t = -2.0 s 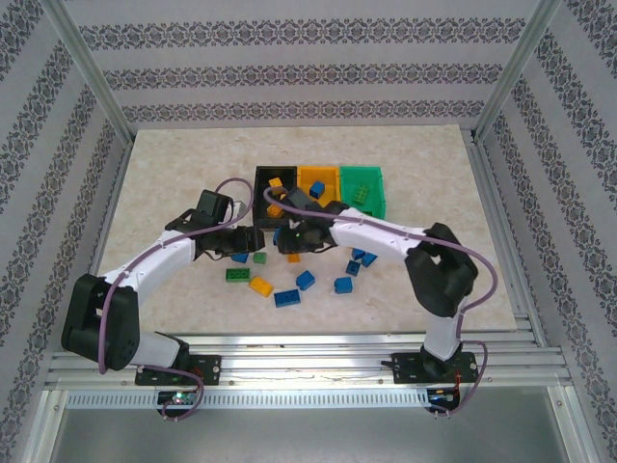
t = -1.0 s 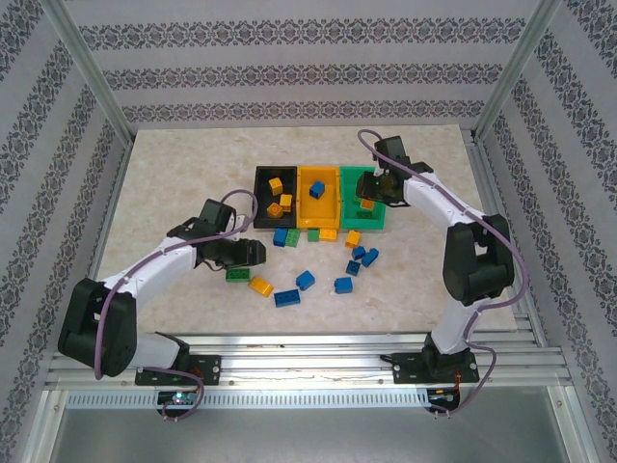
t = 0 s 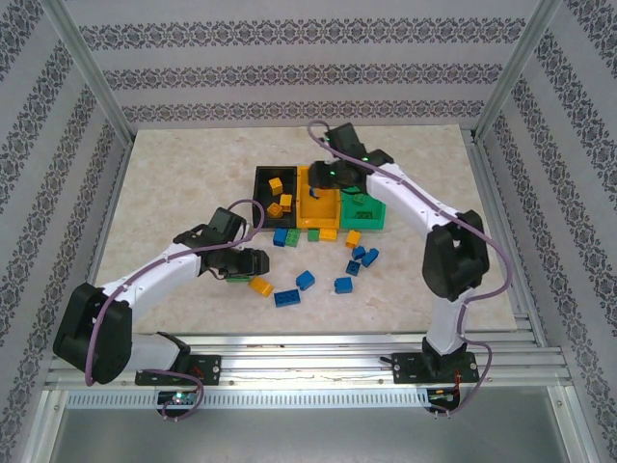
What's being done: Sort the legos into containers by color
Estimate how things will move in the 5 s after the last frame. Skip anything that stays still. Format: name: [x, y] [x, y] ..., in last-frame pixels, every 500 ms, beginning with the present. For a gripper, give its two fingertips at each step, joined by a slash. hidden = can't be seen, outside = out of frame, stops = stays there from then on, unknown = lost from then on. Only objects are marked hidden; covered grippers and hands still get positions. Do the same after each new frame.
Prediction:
long yellow brick: [317, 180] [279, 191] [272, 201] stops
yellow rectangular brick: [261, 287] [261, 287] [261, 287] [261, 287] [261, 287] [261, 287] [261, 287] [264, 286] [268, 265] [262, 221] [264, 211]
robot's left gripper: [248, 270]/[265, 268] [244, 277]/[262, 275] [245, 280]/[265, 277] [244, 296]/[268, 292] [249, 295]/[274, 286] [250, 290]/[273, 278] [252, 290]/[269, 280] [257, 284]/[268, 278] [261, 263]/[272, 257] [253, 216]/[265, 211] [254, 185]/[268, 181]
robot's right gripper: [314, 179]/[325, 179] [261, 173]/[274, 171] [271, 185]/[287, 183] [302, 218]/[318, 216] [311, 215]/[327, 212] [319, 221]/[335, 217] [320, 222]/[336, 217] [319, 221]/[335, 217] [319, 221]/[335, 217] [324, 224]/[340, 219] [339, 231]/[356, 228]

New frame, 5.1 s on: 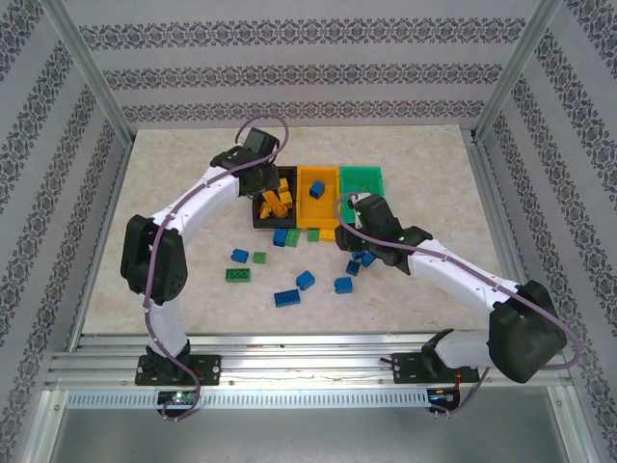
small yellow brick: hidden hidden hidden [353, 238] [353, 238] hidden hidden hidden hidden hidden [266, 185]
robot's left gripper: [255, 184]/[270, 180] [250, 199]/[268, 194] [244, 211]/[262, 206] [244, 218]/[261, 213] [246, 227]/[263, 222] [248, 229]/[264, 224] [247, 232]/[263, 227] [243, 237]/[258, 231] [241, 236]/[257, 231] [241, 242]/[257, 236] [242, 241]/[257, 235]
robot's right gripper: [341, 233]/[358, 230] [353, 239]/[370, 240] [346, 238]/[363, 239] [345, 237]/[362, 238] [347, 239]/[360, 239] [348, 237]/[359, 237] [338, 229]/[349, 228] [315, 210]/[325, 209] [288, 193]/[299, 191] [272, 184]/[286, 182] [287, 211]/[301, 209]

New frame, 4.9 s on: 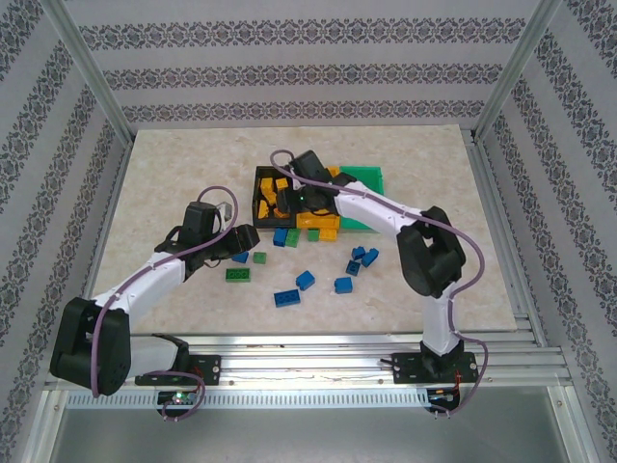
yellow brick: [328, 234] [328, 234] hidden [327, 236] [326, 238] [332, 243] [341, 250] [343, 252] [342, 253] [341, 255] hidden
small green brick: [313, 234] [313, 234] [313, 234] [313, 235] [312, 236] [318, 242] [326, 249] stops
robot's right gripper: [282, 203]/[296, 201] [308, 232]/[322, 230] [329, 228]/[344, 229] [320, 222]/[334, 224] [318, 227]/[334, 228] [322, 236]/[338, 236] [333, 240]/[352, 241] [337, 249]/[354, 243] [333, 252]/[349, 244] [333, 254]/[349, 246] [336, 258]/[348, 251]

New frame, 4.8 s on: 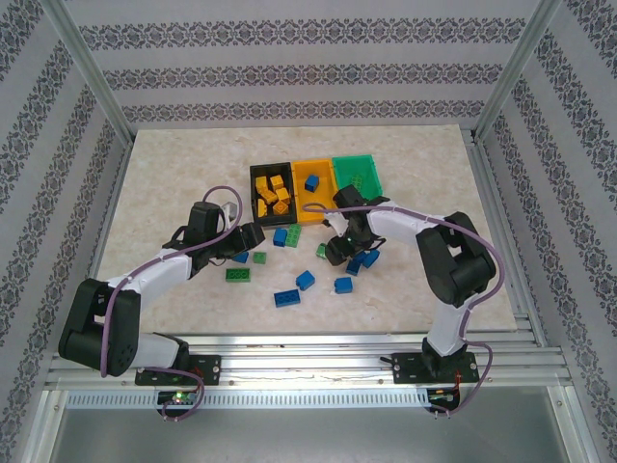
small blue brick: [360, 257] [360, 257] [360, 257] [360, 257] [360, 257] [360, 257] [360, 257] [348, 253] [332, 248] stops
blue rounded brick: [370, 258] [370, 258] [370, 258] [370, 258] [370, 258] [370, 258] [370, 258] [370, 259] [362, 246] [344, 211] [324, 190]
robot's left gripper: [249, 242]/[263, 235] [249, 242]/[263, 235] [248, 244]/[262, 237] [245, 248]/[259, 241] [242, 258]/[257, 250] [240, 261]/[257, 254] [240, 256]/[257, 249] [276, 255]/[293, 255] [302, 269]/[319, 276] [295, 276]/[311, 283] [299, 274]/[306, 278]
robot's right gripper: [333, 260]/[349, 251] [338, 255]/[345, 251] [314, 215]/[322, 213] [265, 179]/[273, 177] [263, 187]/[278, 185] [312, 235]/[328, 232] [370, 247]/[388, 250] [365, 250]/[382, 254] [369, 253]/[375, 255] [356, 209]/[361, 210] [315, 185]/[326, 187]

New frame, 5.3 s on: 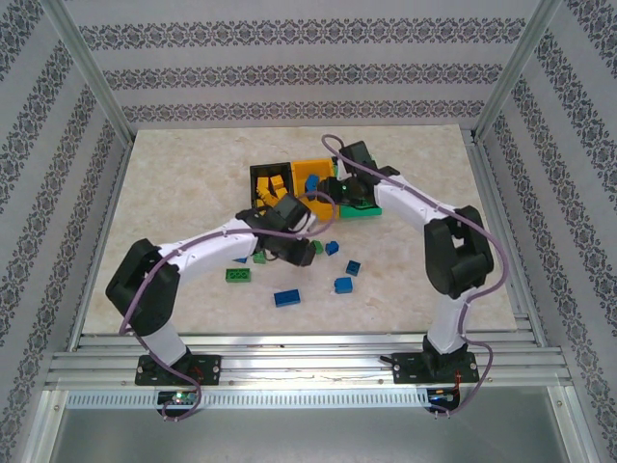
long blue brick: [286, 298] [286, 298] [286, 298] hidden hidden hidden [294, 282] [298, 255] [305, 209] [309, 183] [308, 183]
blue square brick: [343, 286] [343, 286] [343, 286] hidden hidden hidden hidden hidden hidden hidden [310, 188]
robot's left gripper: [300, 254]/[308, 258] [305, 185]/[316, 188] [282, 203]/[304, 209] [264, 270]/[286, 277] [276, 294]/[297, 306] [281, 294]/[297, 303] [284, 292]/[294, 297] [302, 222]/[313, 225] [306, 182]/[325, 185] [262, 206]/[284, 207] [231, 242]/[257, 239]
robot's right gripper: [321, 195]/[333, 197] [343, 243]/[357, 244] [328, 283]/[347, 280] [340, 282]/[360, 279] [351, 288]/[372, 284] [356, 283]/[368, 282] [354, 270]/[364, 270] [357, 259]/[367, 259] [352, 256]/[362, 256] [322, 202]/[332, 203] [307, 181]/[323, 181]

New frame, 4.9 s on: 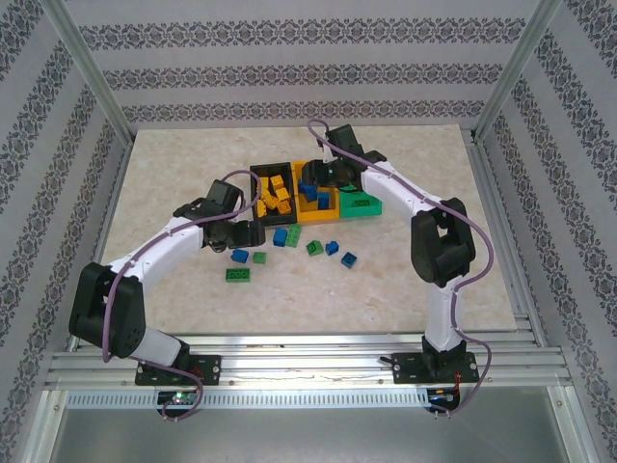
blue sloped brick: [239, 256] [239, 256] [239, 256] [238, 256] hidden hidden [317, 173] stops
small dark blue brick: [349, 259] [349, 259] [349, 259] [349, 259] [350, 261] [352, 267] [348, 269] [346, 268] hidden [320, 192] [317, 198]
robot's left gripper: [233, 241]/[259, 238] [232, 255]/[256, 253] [229, 255]/[251, 254] [231, 255]/[243, 254] [239, 238]/[250, 236] [274, 177]/[287, 176] [306, 170]/[326, 171] [278, 193]/[302, 195] [264, 233]/[287, 234] [271, 235]/[290, 235] [274, 234]/[285, 234]
robot's right gripper: [306, 177]/[322, 178] [317, 199]/[334, 199] [336, 230]/[354, 229] [345, 238]/[363, 238] [346, 253]/[364, 252] [340, 261]/[351, 260] [339, 269]/[354, 267] [340, 266]/[349, 265] [324, 185]/[335, 186] [320, 208]/[336, 208] [324, 245]/[340, 244]

